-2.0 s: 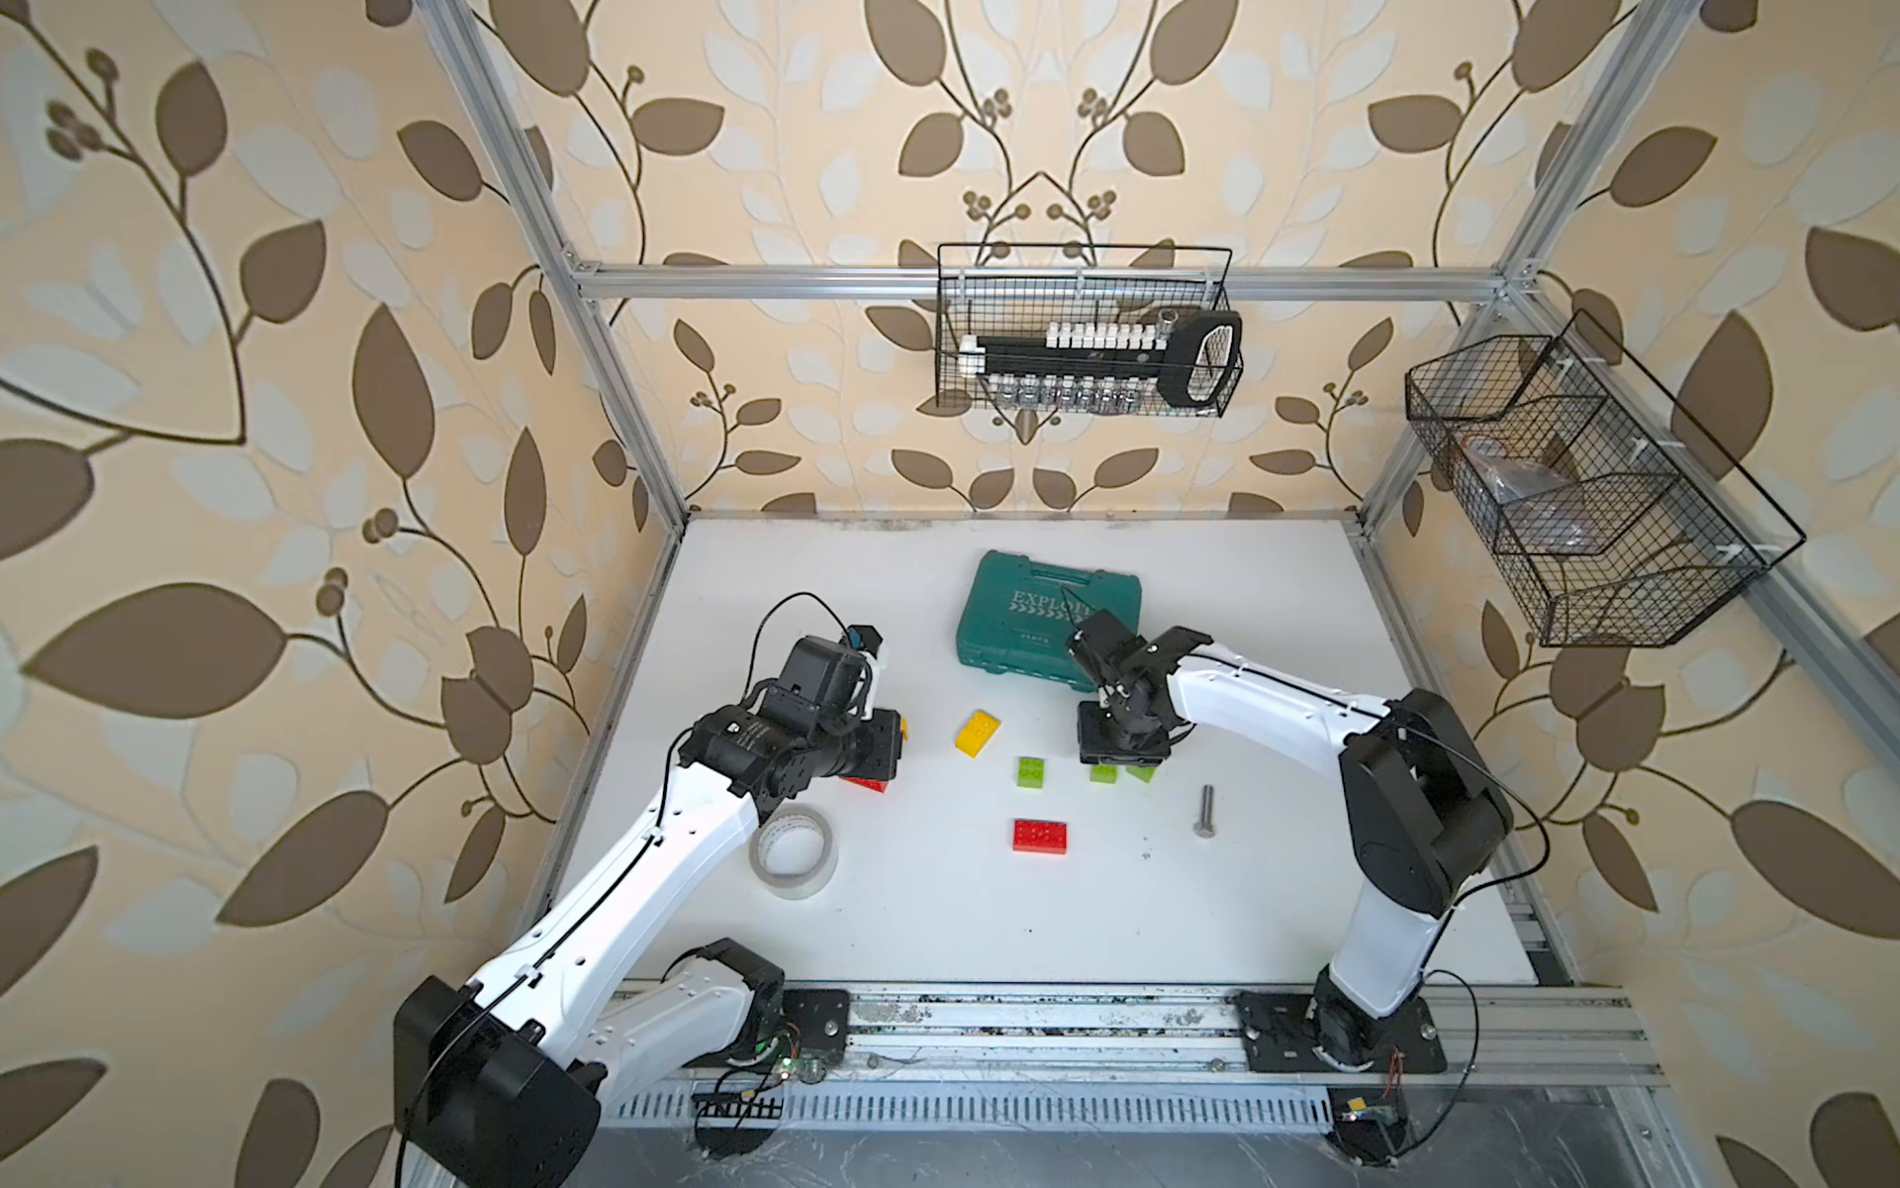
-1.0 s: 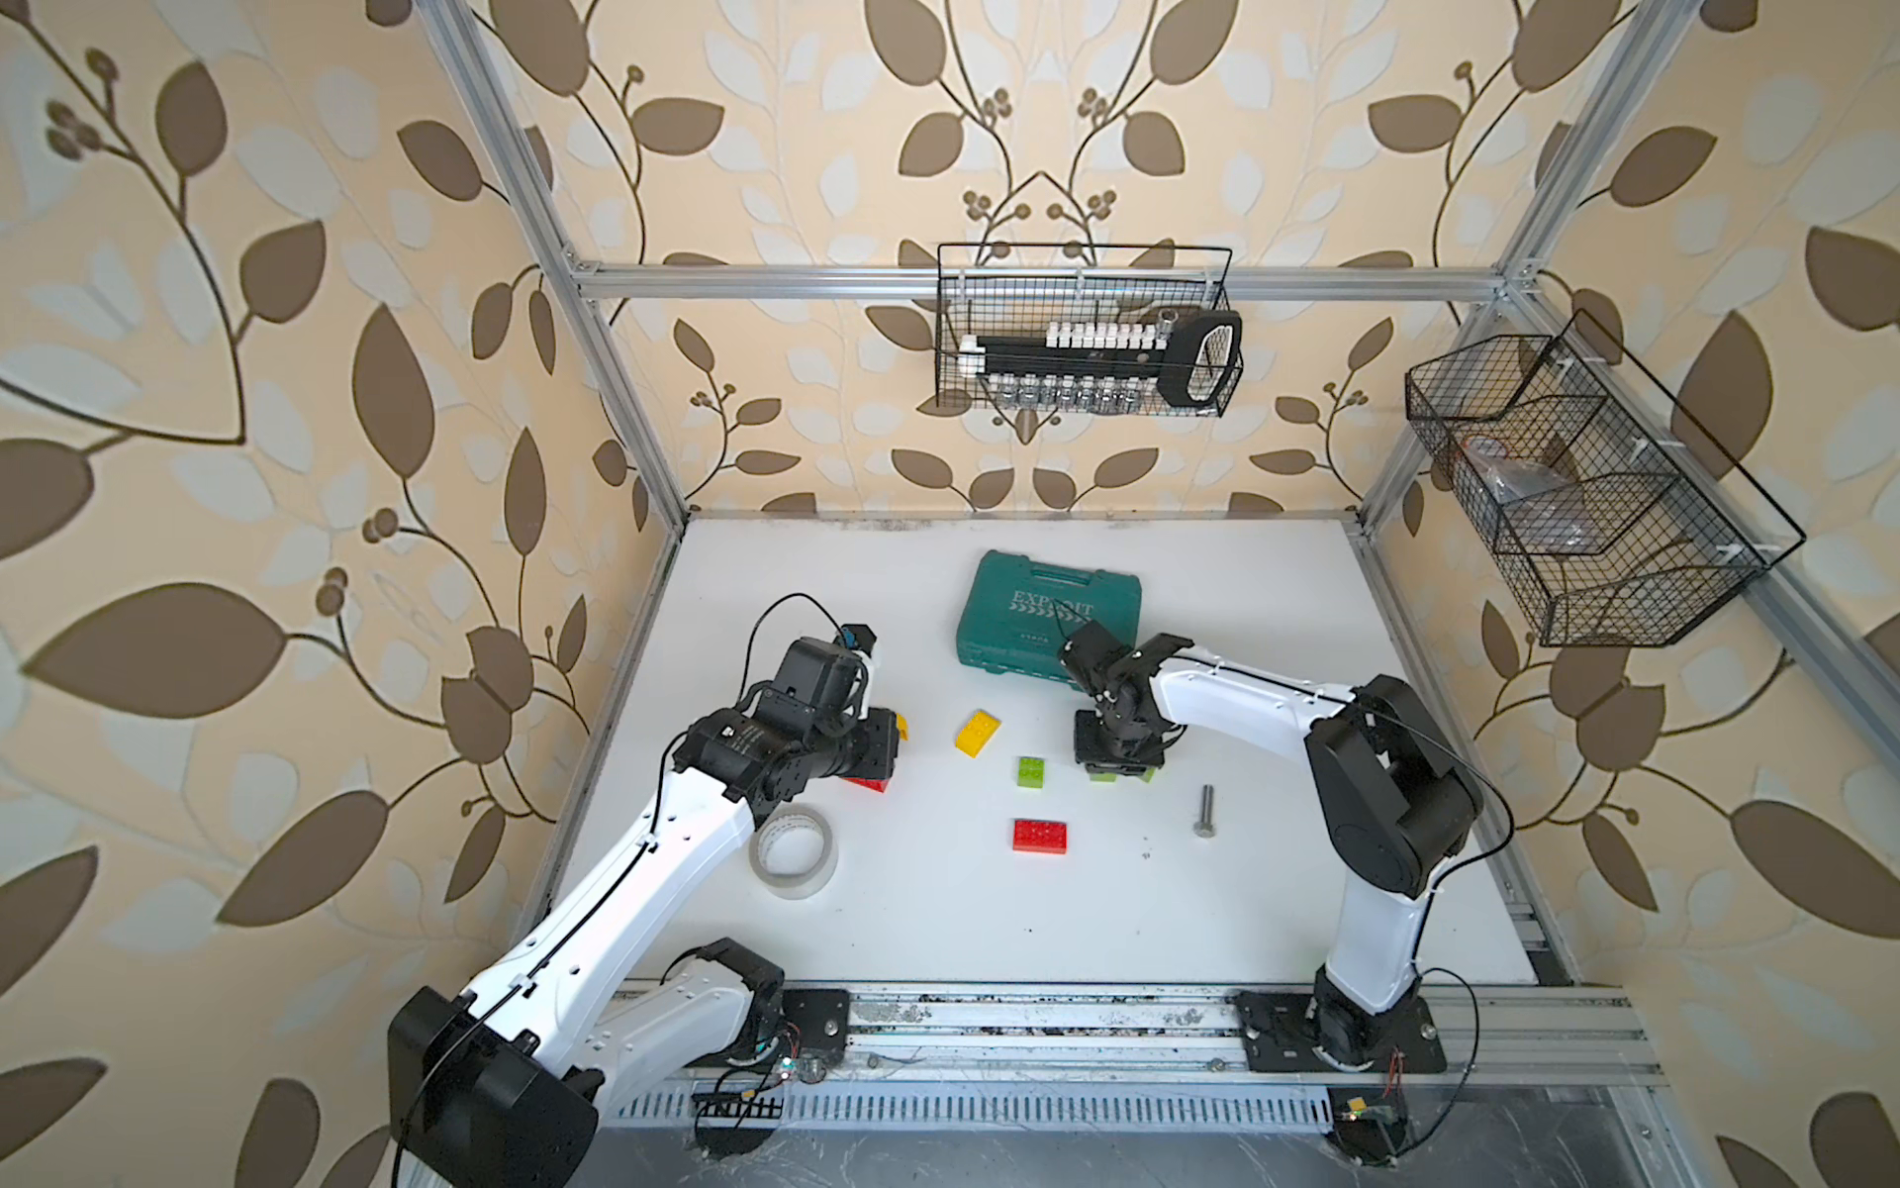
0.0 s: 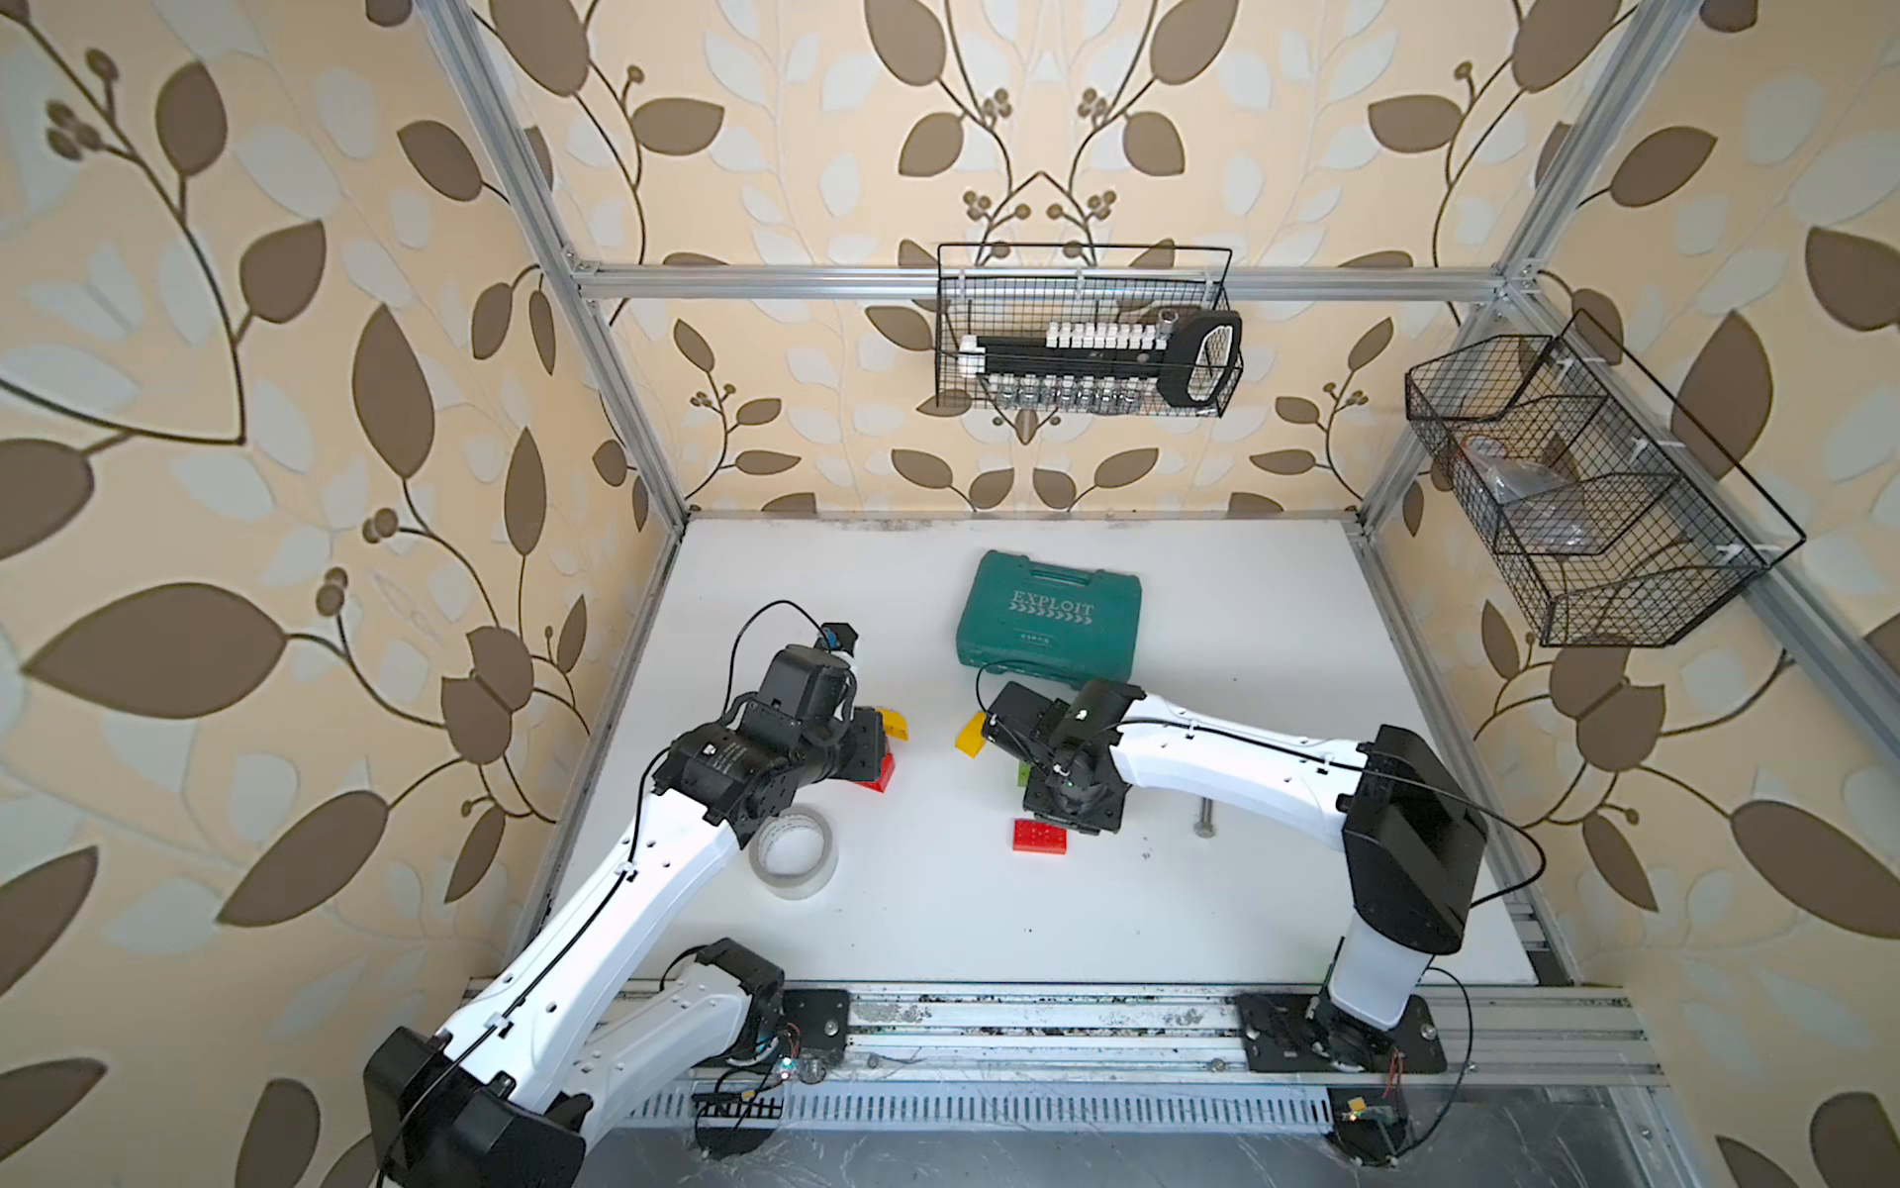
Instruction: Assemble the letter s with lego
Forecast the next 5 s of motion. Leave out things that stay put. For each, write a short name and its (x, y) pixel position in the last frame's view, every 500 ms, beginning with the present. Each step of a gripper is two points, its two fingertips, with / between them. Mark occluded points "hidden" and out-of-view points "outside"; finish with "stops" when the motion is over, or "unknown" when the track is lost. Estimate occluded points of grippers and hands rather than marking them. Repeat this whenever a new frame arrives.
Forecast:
robot's right gripper: (1060, 813)/(1078, 818) (1040, 816)/(1058, 822) (1044, 825)/(1062, 830) (1046, 828)/(1065, 832) (1046, 830)/(1065, 833) (1047, 833)/(1065, 837) (1037, 826)/(1055, 829) (1042, 822)/(1061, 823) (1045, 824)/(1089, 824) (1111, 743)/(1159, 756) (1121, 747)/(1171, 769)

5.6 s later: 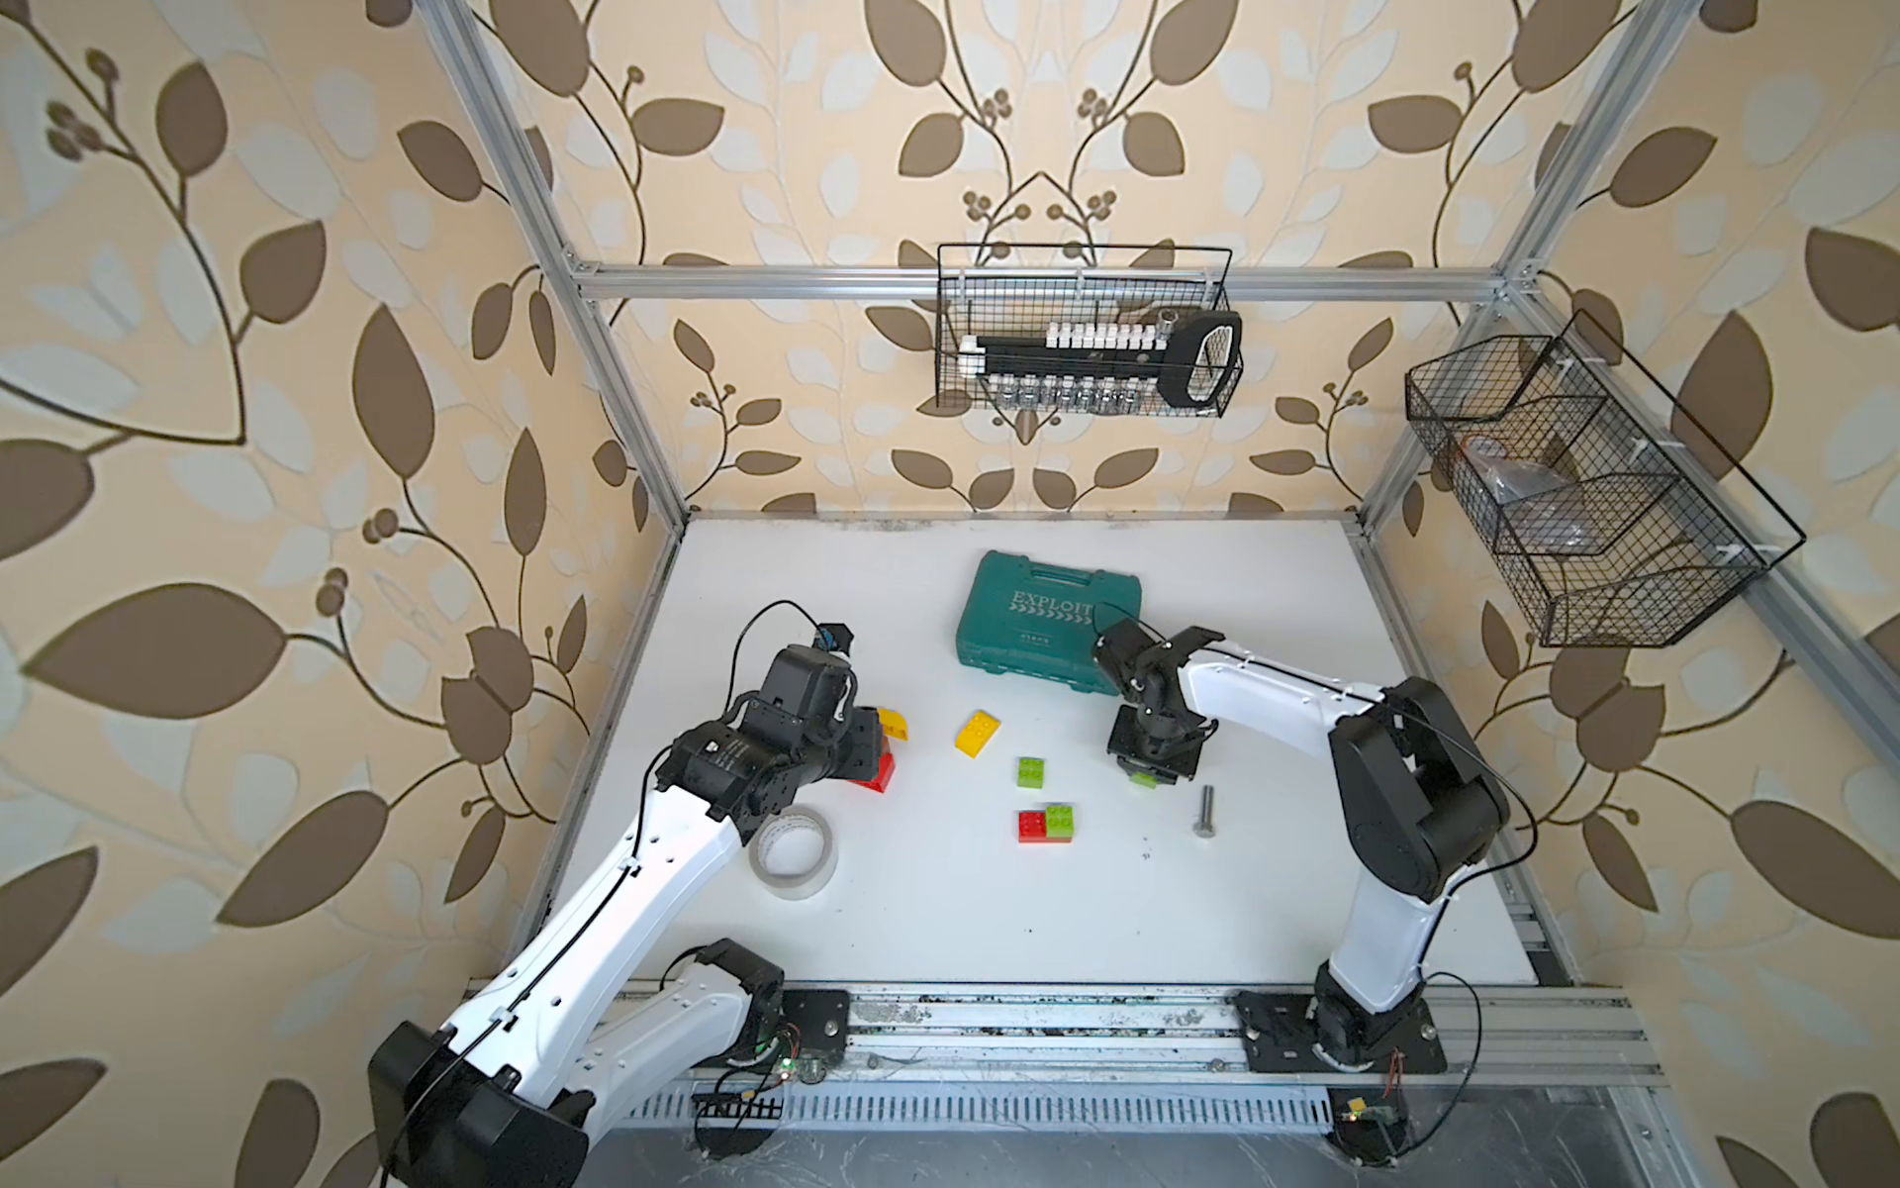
lime green lego brick: (1146, 772) hidden hidden hidden (1054, 873) stops
robot's left gripper: (848, 730)/(879, 731) (846, 729)/(878, 730) (845, 729)/(877, 730) (845, 729)/(879, 731) (918, 788)/(953, 788) (924, 809)/(965, 808) (923, 810)/(964, 810) (923, 810)/(964, 810) (920, 809)/(962, 809) (902, 805)/(948, 806) (897, 805)/(944, 805)
robot's right gripper: (1137, 772)/(1155, 778) (1082, 852)/(1103, 853) (1054, 878)/(1076, 879) (1034, 871)/(1082, 871) (1044, 754)/(1094, 758) (1021, 761)/(1064, 761) (1022, 771)/(1056, 772) (1028, 771)/(1046, 772) (1054, 733)/(1073, 735) (1061, 850)/(1081, 851) (1041, 866)/(1060, 867)

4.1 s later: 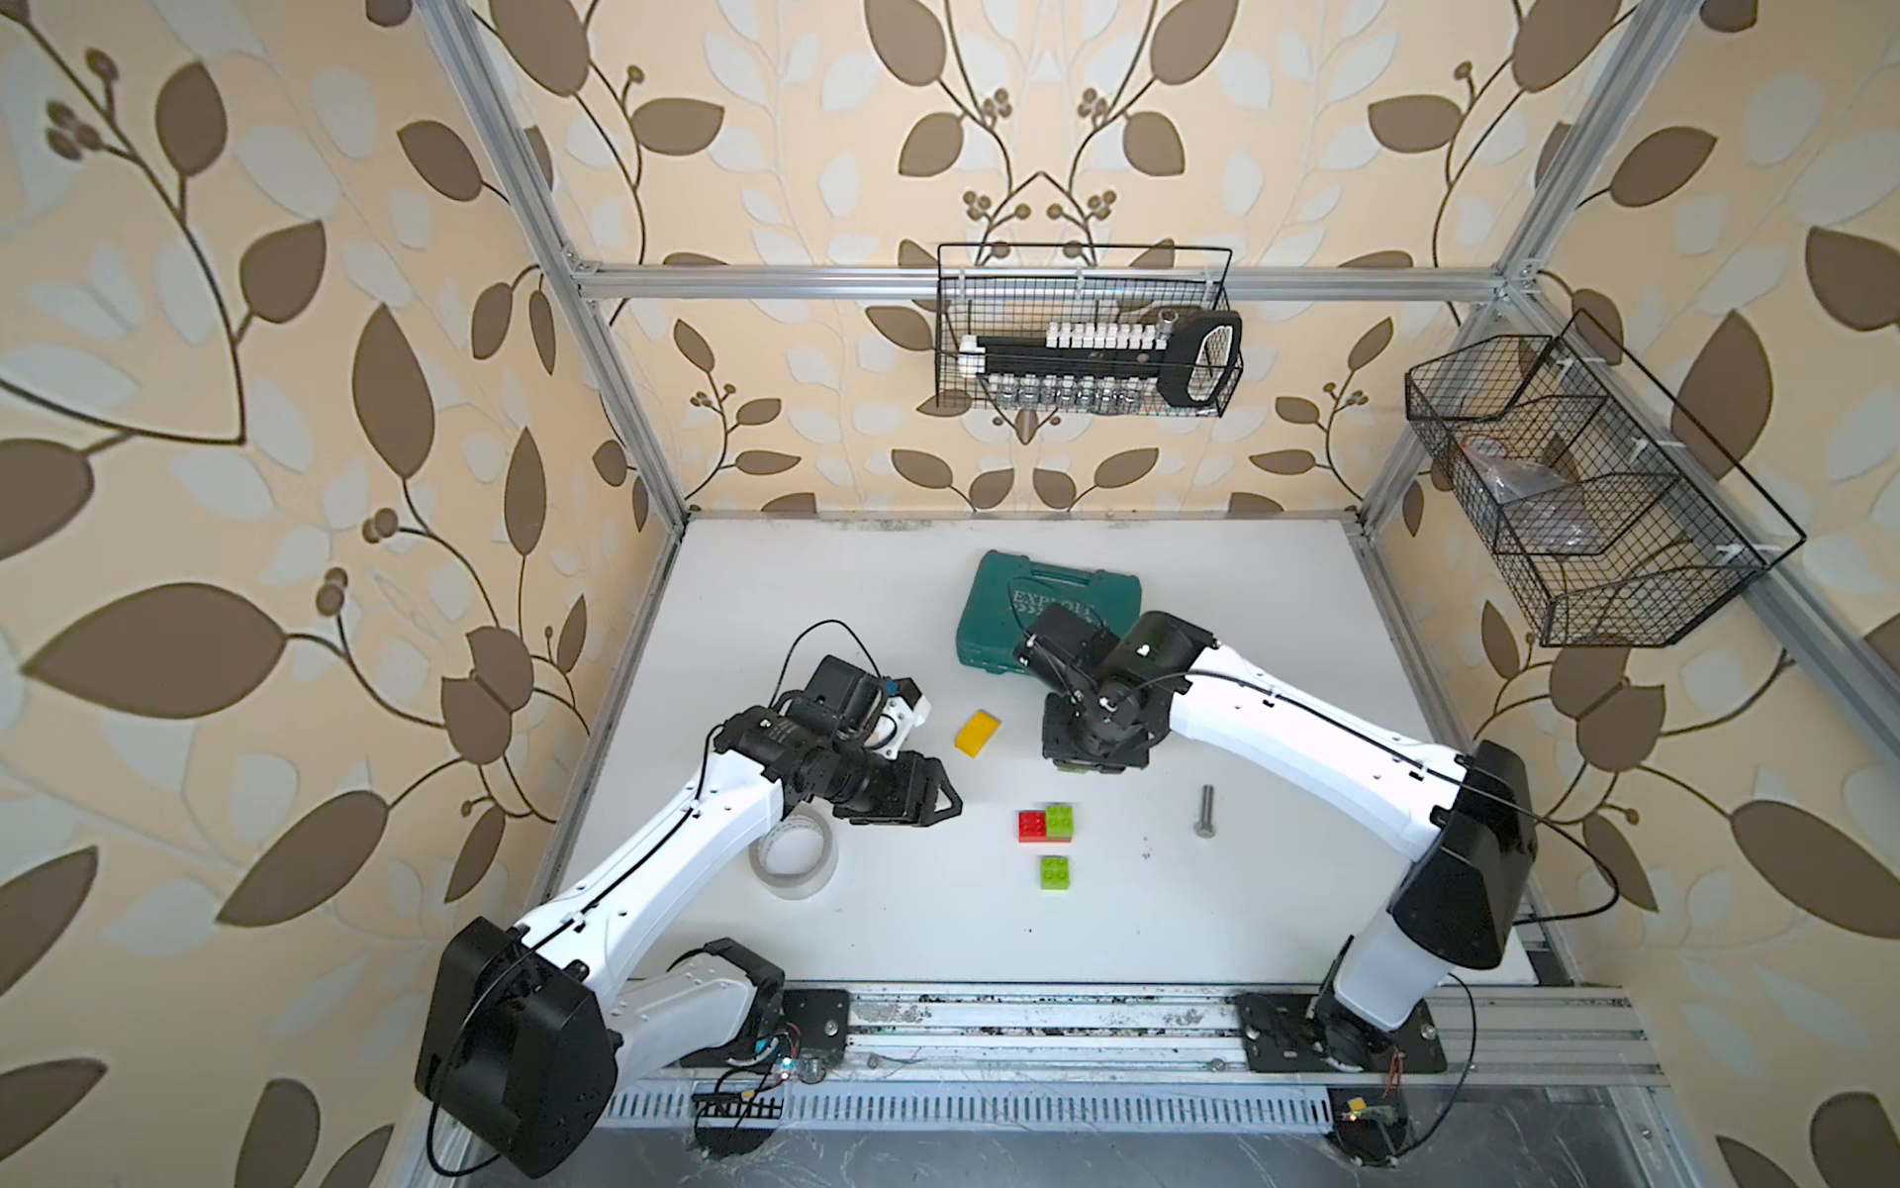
robot's right gripper: (1066, 756)/(1086, 759) (1054, 855)/(1074, 856) (1039, 867)/(1059, 868) (1038, 868)/(1057, 869) (1036, 868)/(1055, 869) (1031, 873)/(1050, 874) (1029, 875)/(1048, 875) (1012, 876)/(1061, 874) (1106, 783)/(1116, 777) (1087, 872)/(1093, 805) (1073, 909)/(1069, 841)

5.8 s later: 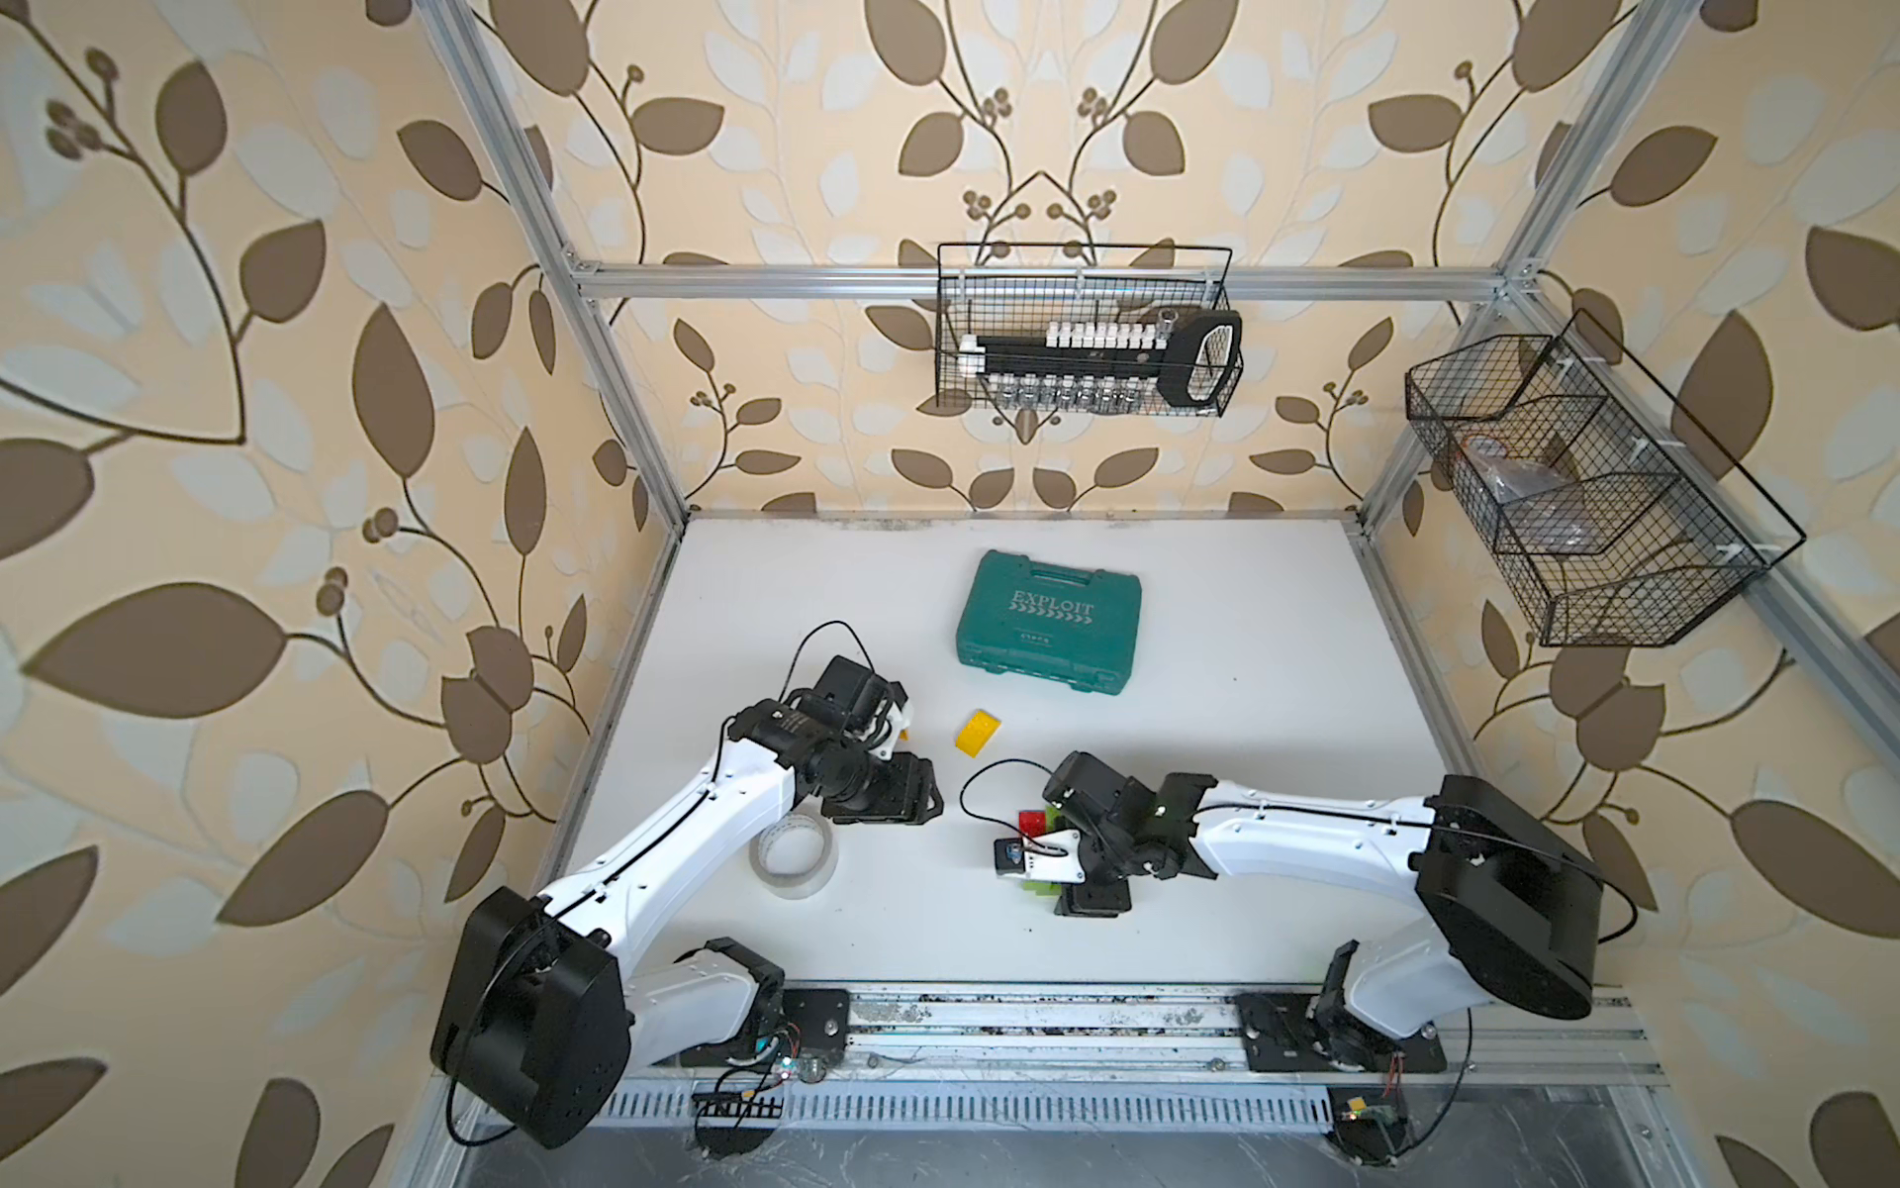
lime green lego brick: (1051, 879) (1051, 880) (1051, 881) (1053, 864) (1057, 826) (1057, 797) (1047, 804) stops
lime green lego brick: (1036, 873) (1036, 874) (1036, 875) (1038, 859) (1042, 822) (1042, 794) (1032, 801) stops
robot's right gripper: (1059, 908)/(1054, 856) (1057, 900)/(1053, 864) (1059, 898)/(1055, 866) (1055, 891)/(1052, 865) (1055, 879)/(1053, 857) (1063, 803)/(1061, 782) (1050, 816)/(1048, 796) stops

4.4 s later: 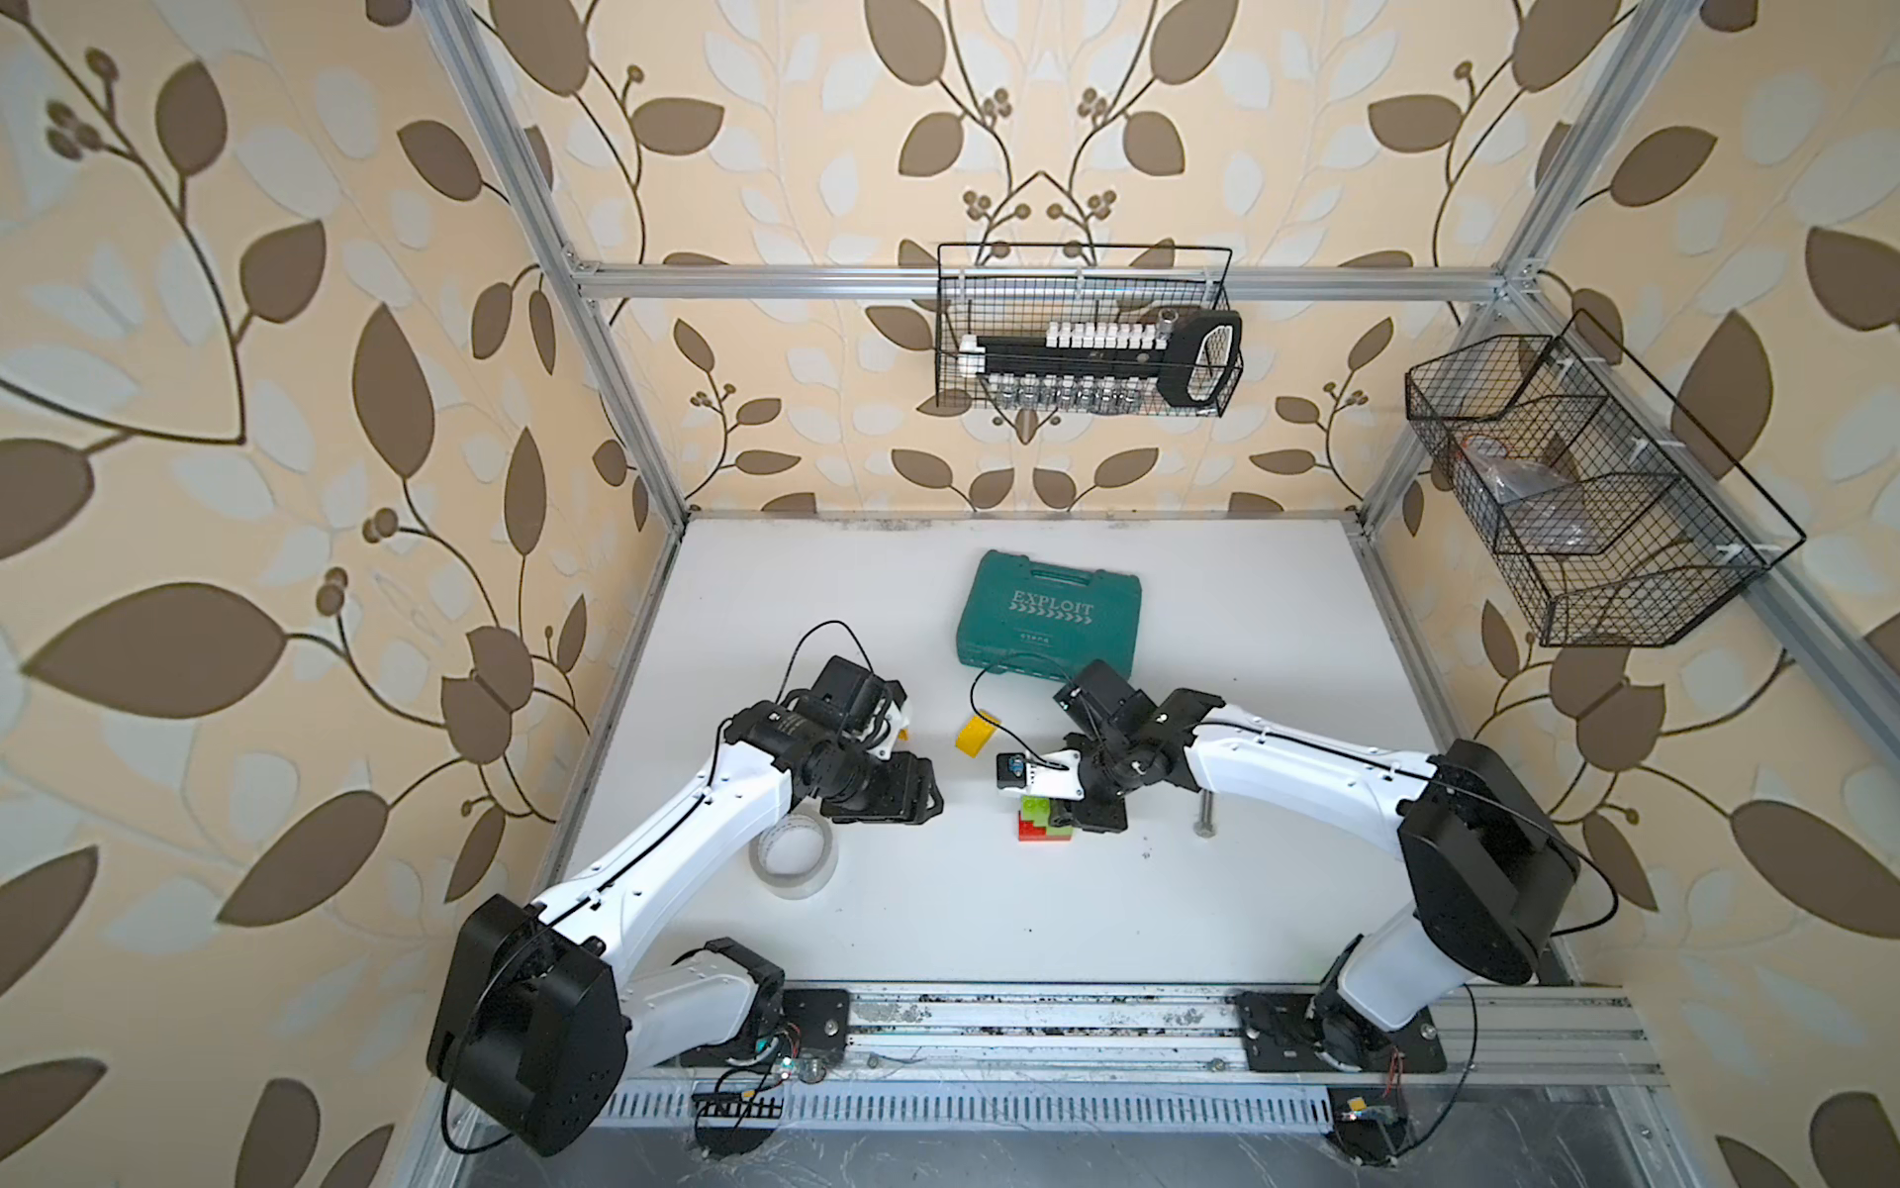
robot's left gripper: (892, 808)/(941, 808) (892, 808)/(941, 808) (892, 808)/(941, 808) (892, 808)/(941, 808) (890, 808)/(942, 808) (889, 794)/(937, 795) (940, 729)/(984, 751) (944, 730)/(985, 759) (960, 737)/(977, 750) (979, 745)/(995, 767) (996, 872)/(1004, 900)
robot's right gripper: (1054, 818)/(1052, 799) (1054, 819)/(1052, 800) (1057, 821)/(1056, 801) (1048, 820)/(1047, 800) (1056, 829)/(1054, 796) (1072, 768)/(1081, 716) (1121, 709)/(1155, 662) (1128, 733)/(1163, 690) (1127, 739)/(1160, 697) (1152, 750)/(1184, 710) (1164, 754)/(1196, 715)

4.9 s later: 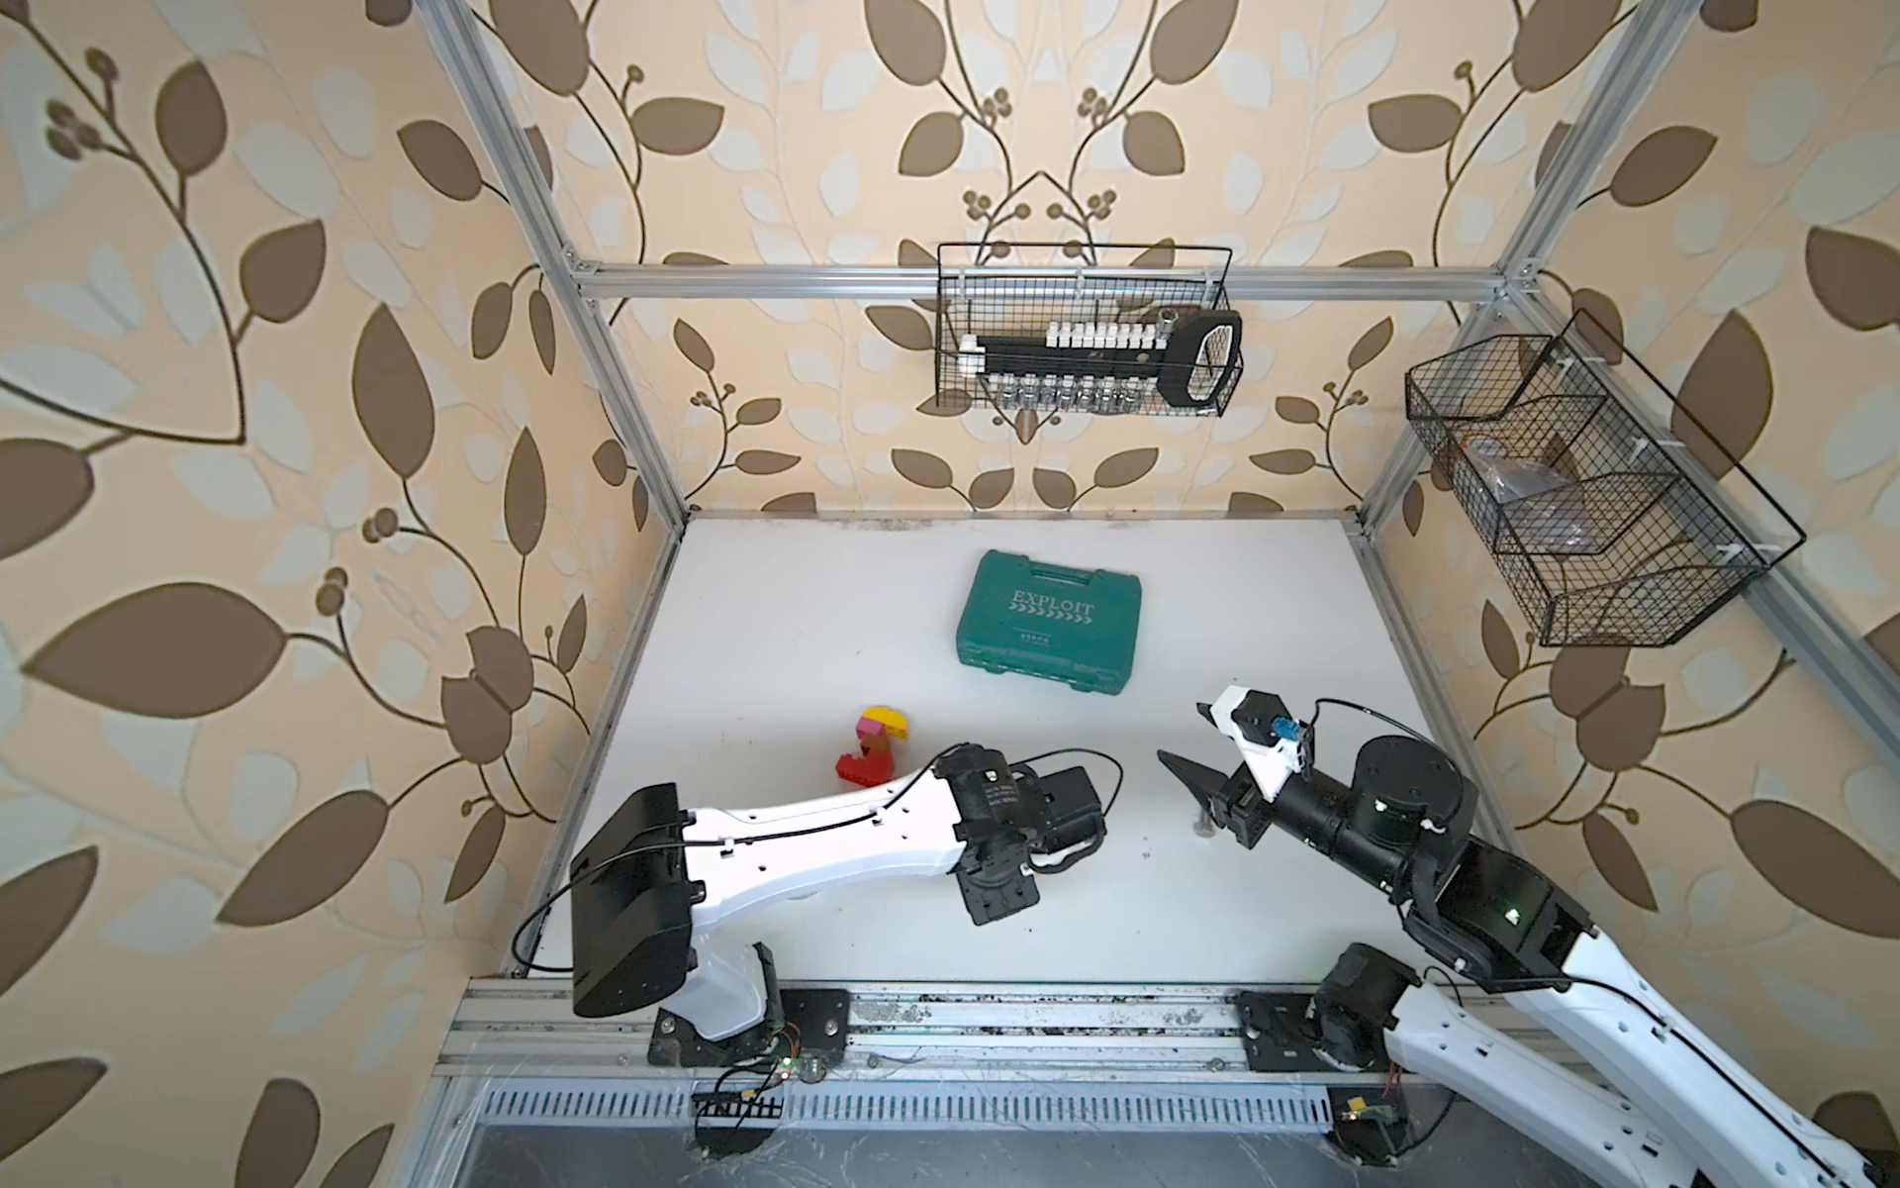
robot's left gripper: (983, 861)/(993, 889) (1015, 896)/(1020, 923) (1015, 887)/(1020, 938) (1007, 799)/(1039, 873) (912, 734)/(977, 778) (918, 733)/(984, 768) stops
robot's right gripper: (1163, 751)/(1195, 712) (1171, 762)/(1203, 723) (1170, 772)/(1203, 731) (1118, 833)/(1139, 793) (1067, 942)/(1083, 895) (1060, 949)/(1076, 897) (1033, 934)/(1047, 894) (1042, 949)/(1060, 904) (1032, 950)/(1048, 912) stops

